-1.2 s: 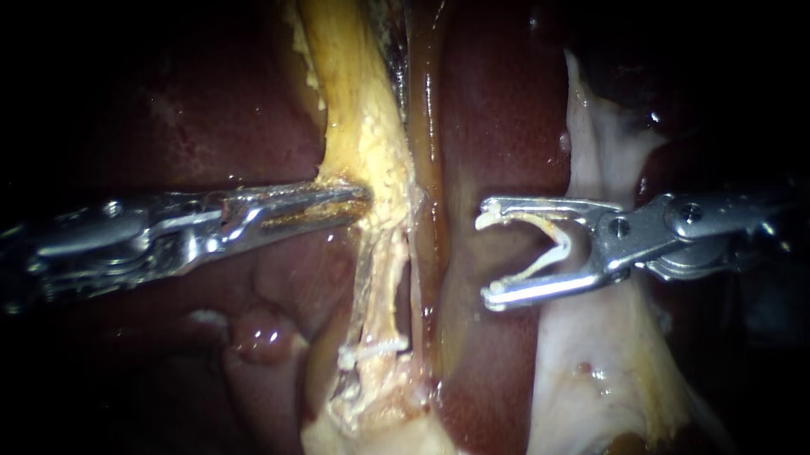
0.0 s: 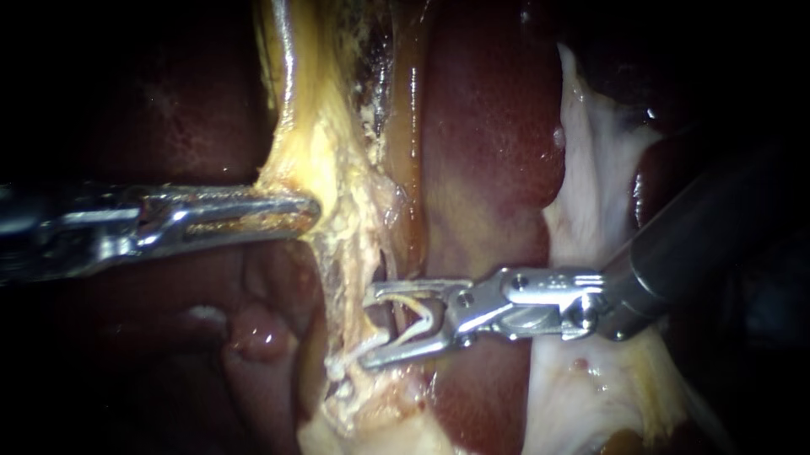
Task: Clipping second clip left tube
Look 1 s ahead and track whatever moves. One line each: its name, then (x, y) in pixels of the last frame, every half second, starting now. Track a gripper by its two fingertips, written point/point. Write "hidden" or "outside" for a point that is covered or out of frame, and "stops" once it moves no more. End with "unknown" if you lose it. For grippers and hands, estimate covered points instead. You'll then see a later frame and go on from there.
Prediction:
white surgical clip: (399, 322) (371, 343) (347, 355)
right gripper: (371, 289)/(362, 364) (356, 310)/(332, 390) (321, 340)/(306, 384)

